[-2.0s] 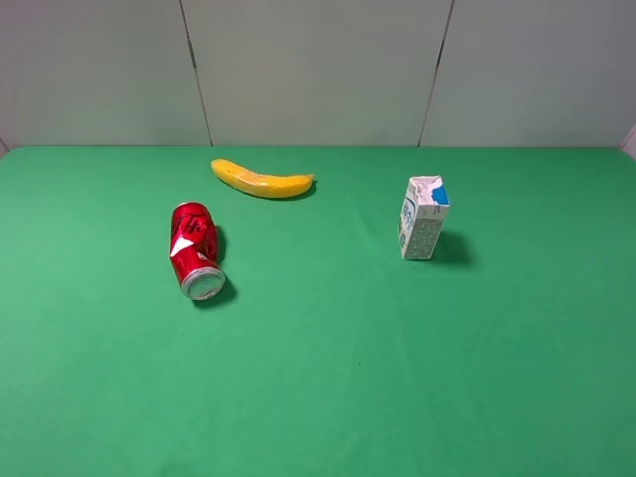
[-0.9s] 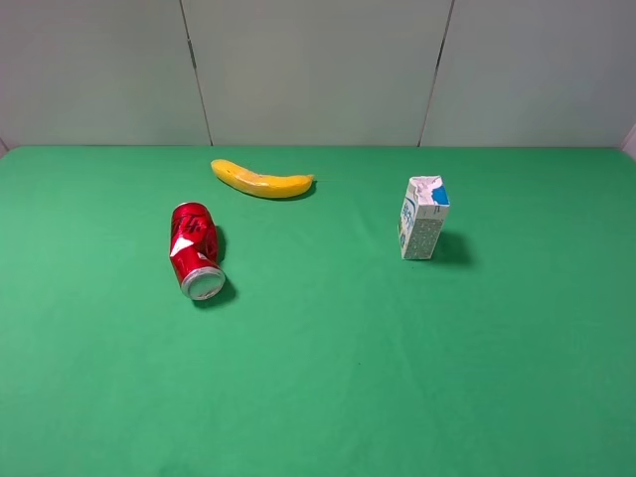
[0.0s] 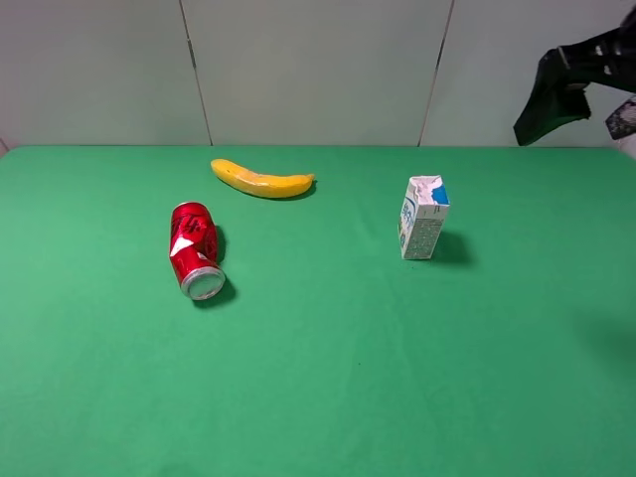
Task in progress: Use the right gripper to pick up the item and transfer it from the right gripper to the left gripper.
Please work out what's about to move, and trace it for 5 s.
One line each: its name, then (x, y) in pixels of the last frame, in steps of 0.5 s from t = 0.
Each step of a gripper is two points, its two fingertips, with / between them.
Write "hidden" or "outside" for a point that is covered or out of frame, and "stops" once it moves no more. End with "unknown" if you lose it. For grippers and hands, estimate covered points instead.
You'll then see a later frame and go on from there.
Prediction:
white and blue milk carton: (423, 218) (423, 218) (423, 218) (423, 218) (426, 219) (431, 197) (436, 169) (420, 161) (377, 177) (328, 197) (269, 211)
right gripper: (519, 143)/(613, 137) (437, 157)/(512, 143) (407, 195)/(475, 185) (398, 213)/(462, 203) (412, 212)/(450, 199) (420, 187)/(454, 174) (426, 158)/(462, 145) (410, 149)/(446, 135) (367, 166)/(401, 149) (315, 187)/(347, 168) (255, 201)/(285, 181)

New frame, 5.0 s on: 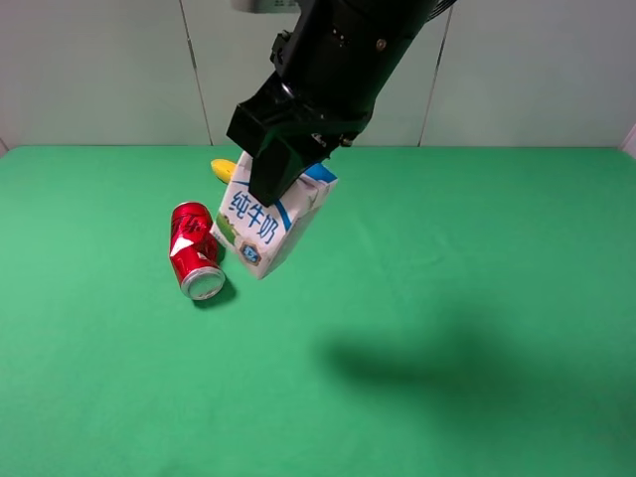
white and blue milk carton: (274, 211) (211, 220) (200, 230) (175, 236) (170, 236) (165, 233) (152, 230) (148, 229) (143, 237) stops
left gripper: outside (3, 419)/(10, 356) (90, 335)/(68, 274) (136, 289)/(111, 232) (147, 260)/(124, 209) (143, 255)/(119, 207) (139, 257)/(115, 211) (139, 256)/(115, 213) (140, 264)/(122, 229) stops
right gripper: (259, 201)/(290, 181) (202, 207)/(231, 187) (193, 216)/(219, 194) (168, 218)/(193, 195) (163, 218)/(189, 195) (157, 215)/(183, 192) (140, 210)/(169, 188) (138, 208)/(167, 187) (81, 195)/(179, 167) (148, 161)/(223, 128) (267, 116)/(327, 82)

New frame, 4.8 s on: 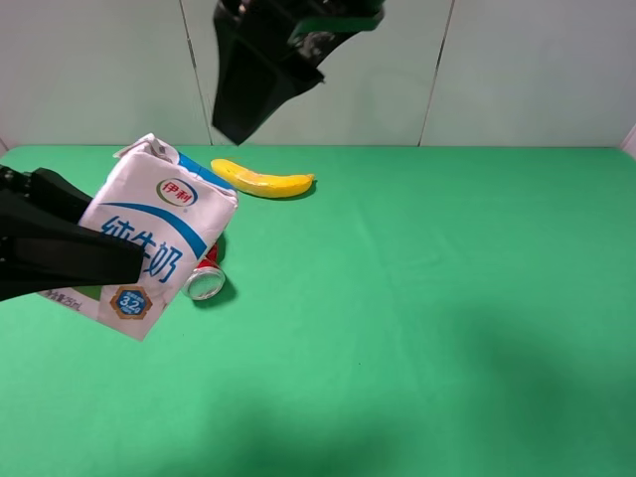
white and blue milk carton: (143, 237) (143, 237) (143, 237) (143, 237) (143, 237) (143, 239) (143, 240) (146, 225) (146, 198) (197, 184) (294, 202)
left gripper: (140, 264)/(122, 229) (140, 264)/(122, 229) (140, 264)/(122, 229) (140, 264)/(122, 229) (140, 264)/(122, 229) (140, 266)/(122, 230) (140, 266)/(122, 231) (146, 250)/(128, 218) (151, 219)/(133, 195) (203, 200)/(187, 182) (303, 211)/(286, 195)
right gripper: (226, 136)/(288, 96) (329, 92)/(385, 65) (449, 185)/(504, 161) (570, 278)/(622, 257) outside (633, 402)/(634, 378) outside outside outside outside outside

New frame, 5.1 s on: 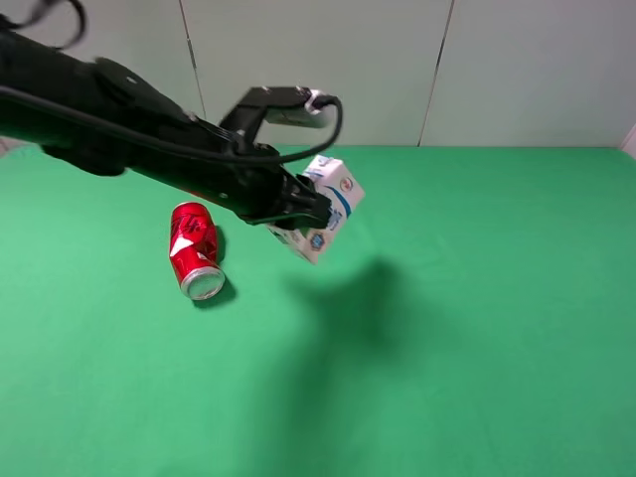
white and blue milk carton: (316, 209) (304, 227) (299, 226) (296, 231) (301, 241) stops
left gripper: (327, 216)/(309, 200) (317, 234)/(297, 217) (312, 233)/(292, 217) (316, 235)/(280, 213) (324, 236)/(269, 210) (329, 197)/(267, 173) (341, 185)/(275, 161) (343, 188)/(276, 162) (237, 196)/(175, 166) outside outside

